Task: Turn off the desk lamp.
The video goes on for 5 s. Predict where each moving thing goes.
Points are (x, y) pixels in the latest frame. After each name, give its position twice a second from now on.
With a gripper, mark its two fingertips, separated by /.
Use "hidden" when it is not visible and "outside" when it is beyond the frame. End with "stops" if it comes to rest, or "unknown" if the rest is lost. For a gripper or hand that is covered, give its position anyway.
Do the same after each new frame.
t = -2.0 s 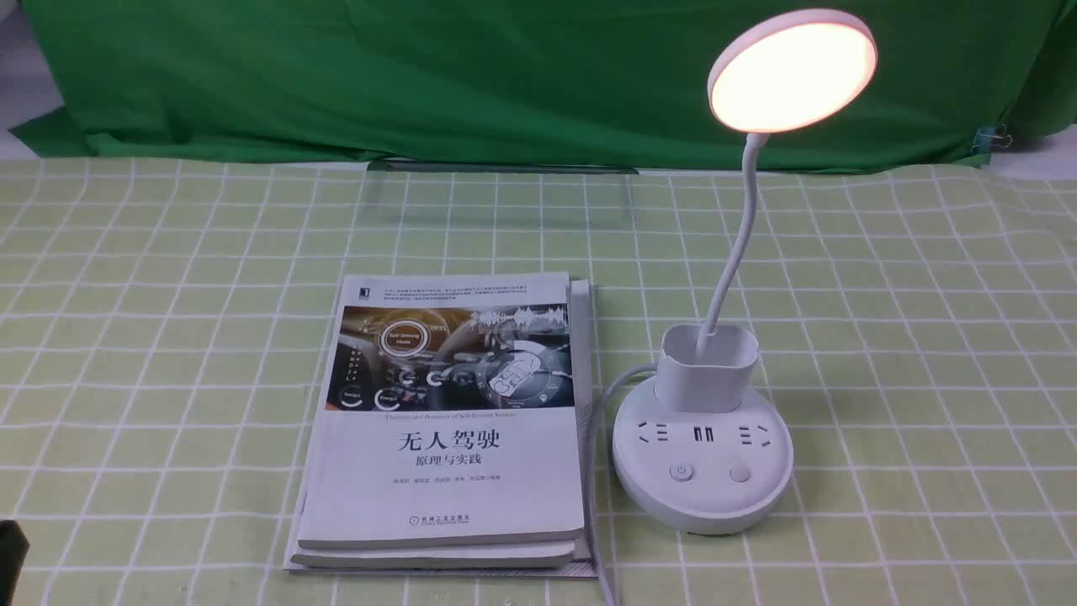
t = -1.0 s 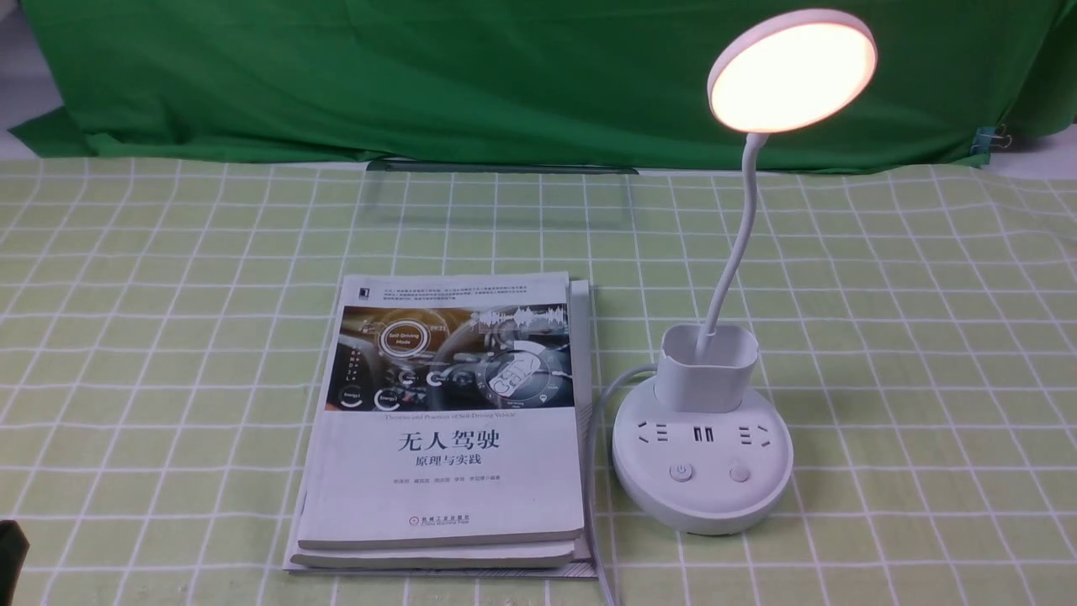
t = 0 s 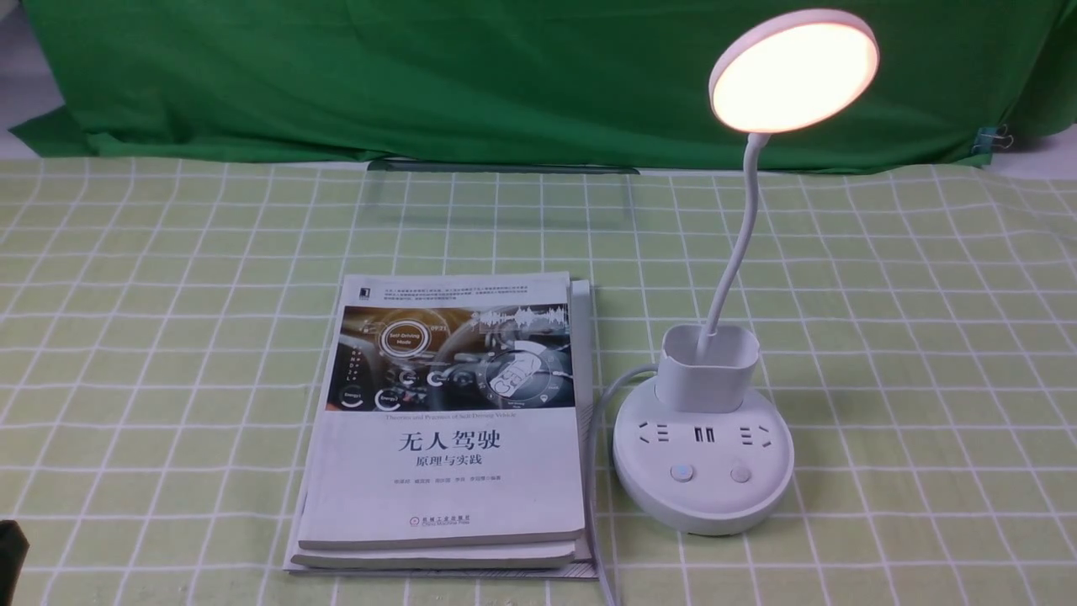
robot's right gripper: outside outside (818, 453)/(837, 445) (734, 467)/(752, 459) (726, 462)/(739, 455) (734, 470)/(741, 467) (730, 474)/(734, 473) (727, 481)/(731, 479) (730, 463)/(734, 461) (735, 453)/(739, 451) (729, 459)/(733, 457)

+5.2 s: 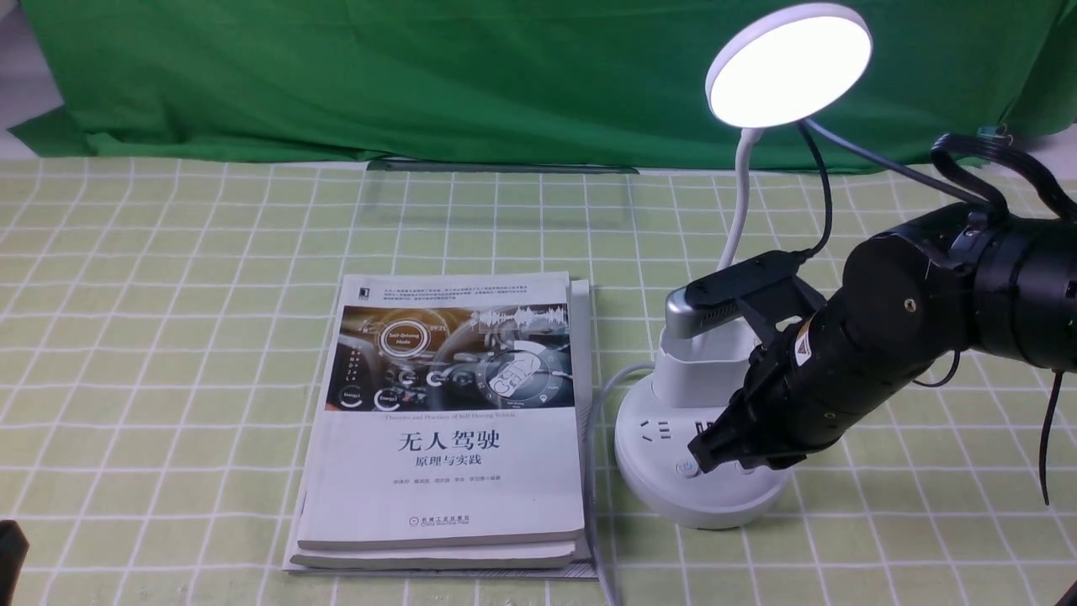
robot's right gripper: (736, 457)/(740, 455) (733, 464)/(737, 462) (735, 458)/(740, 456) (732, 464)/(736, 462) (743, 454)/(747, 453) (847, 504)/(852, 502) (926, 445)/(931, 442) outside outside stops

